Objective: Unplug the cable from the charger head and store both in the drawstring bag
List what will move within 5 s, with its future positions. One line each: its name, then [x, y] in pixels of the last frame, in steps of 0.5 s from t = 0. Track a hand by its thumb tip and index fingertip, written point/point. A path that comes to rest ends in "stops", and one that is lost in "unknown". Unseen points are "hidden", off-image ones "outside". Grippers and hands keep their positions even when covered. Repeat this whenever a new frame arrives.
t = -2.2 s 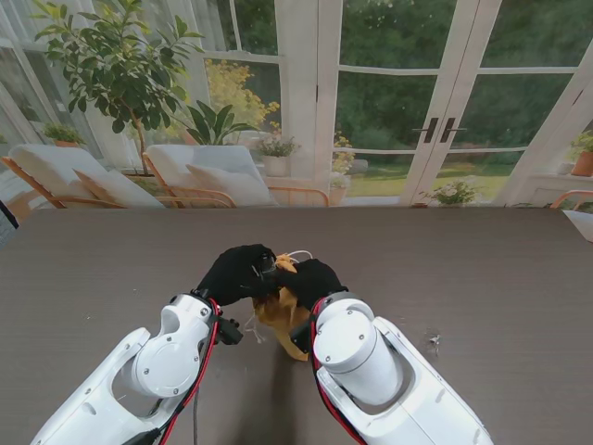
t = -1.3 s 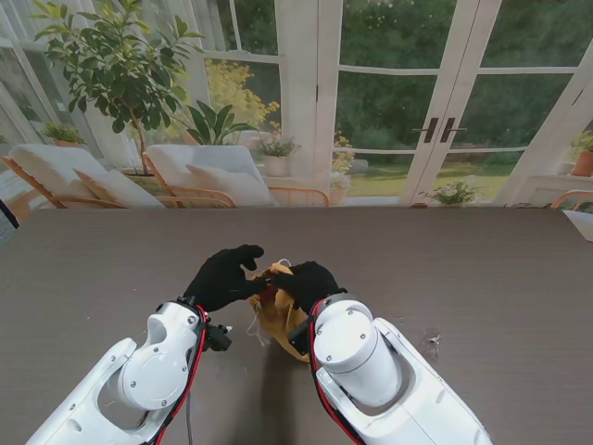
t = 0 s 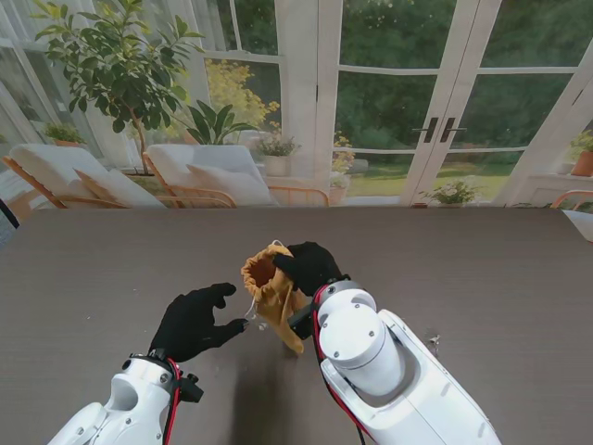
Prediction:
mustard drawstring bag: [276, 294] [279, 293] [278, 293] [278, 293] [277, 294] [276, 294] [275, 296] [273, 298] [268, 297] [264, 299] [245, 328]
left hand: [247, 324]/[235, 289] [258, 323]/[251, 289] [258, 317]/[254, 297] [255, 311]/[254, 299] [251, 308]/[253, 300] [251, 307]/[252, 299] [252, 299]/[251, 292] [245, 286]/[248, 283] [233, 256]/[239, 262] [230, 247]/[235, 256] [223, 258]/[226, 268]
right hand: [274, 259]/[286, 248] [273, 257]/[287, 246] [273, 255]/[287, 245] [274, 255]/[287, 245] [275, 255]/[289, 245] [275, 254]/[289, 244] [276, 254]/[289, 243] [275, 256]/[288, 245] [276, 255]/[290, 243] [277, 255]/[295, 242] [284, 245]/[295, 240]

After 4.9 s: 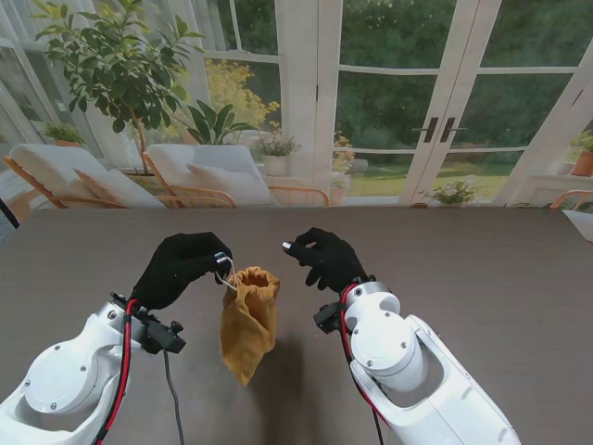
mustard drawstring bag: [249, 321] [240, 344] [257, 340] [253, 340] [253, 335] [256, 320] [254, 320] [253, 322] [253, 324] stops
left hand: [223, 257]/[227, 267] [222, 263]/[226, 274] [224, 268]/[229, 279] [224, 262]/[228, 274] [225, 254]/[229, 268] [228, 244]/[231, 260] [227, 242]/[230, 259] [227, 243]/[229, 260] [226, 246]/[229, 262] stops
right hand: [284, 245]/[296, 240] [290, 255]/[289, 246] [301, 283]/[275, 265] [310, 279]/[302, 268] [318, 289]/[313, 269] [321, 299]/[317, 276] [314, 321]/[312, 289] [307, 322]/[306, 295] [300, 320]/[298, 304] stops

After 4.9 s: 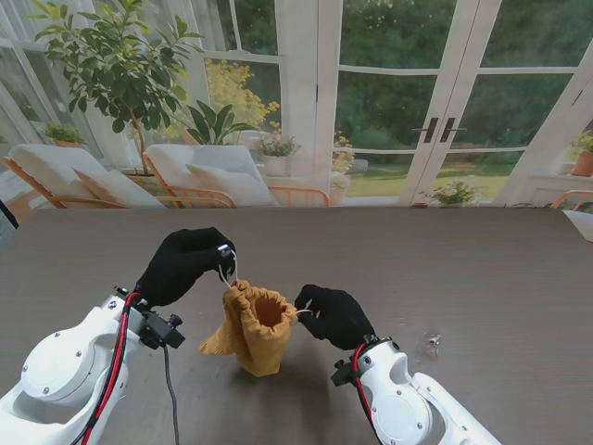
mustard drawstring bag: [254, 327] [253, 328] [250, 332] [249, 331] [250, 326] [256, 313] [263, 306] [270, 300] [274, 298] [278, 296] [281, 302]
left hand: [227, 249]/[229, 266] [226, 251]/[229, 268] [221, 258]/[223, 274] [219, 259]/[221, 276] [216, 259]/[218, 276] [210, 259]/[212, 279] [200, 260]/[202, 281] [191, 262]/[193, 283] [187, 266]/[188, 287] [183, 269]/[184, 290] [195, 259]/[194, 282]
right hand: [298, 316]/[296, 305] [296, 314]/[292, 300] [296, 295]/[290, 284] [299, 283]/[291, 271] [302, 274]/[294, 257] [309, 263]/[301, 246] [318, 255]/[309, 237] [327, 248]/[317, 230] [335, 244]/[326, 226] [343, 241]/[334, 222] [348, 243]/[340, 224]

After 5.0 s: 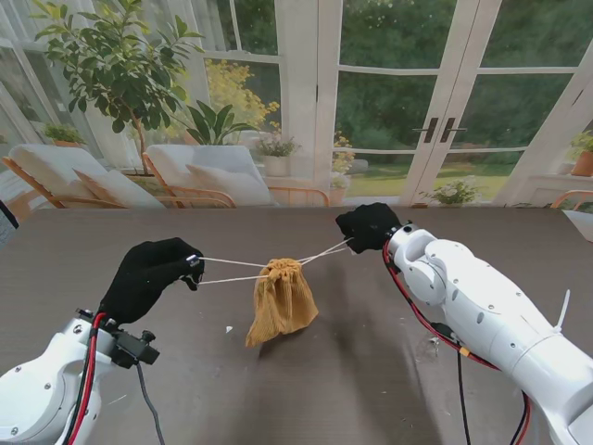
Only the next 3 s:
mustard drawstring bag: [282, 302] [284, 318] [297, 330] [306, 338] stops
left hand: [196, 259]/[195, 281] [212, 271]/[214, 276] [211, 282]/[219, 275] [212, 289]/[223, 268] [219, 282]/[228, 253] [229, 286]/[235, 252] [233, 288]/[239, 252]
right hand: [348, 243]/[340, 224] [350, 256]/[340, 237] [351, 271]/[338, 243] [352, 273]/[337, 240] [347, 269]/[341, 242] [366, 283]/[362, 255] [375, 290]/[372, 261]

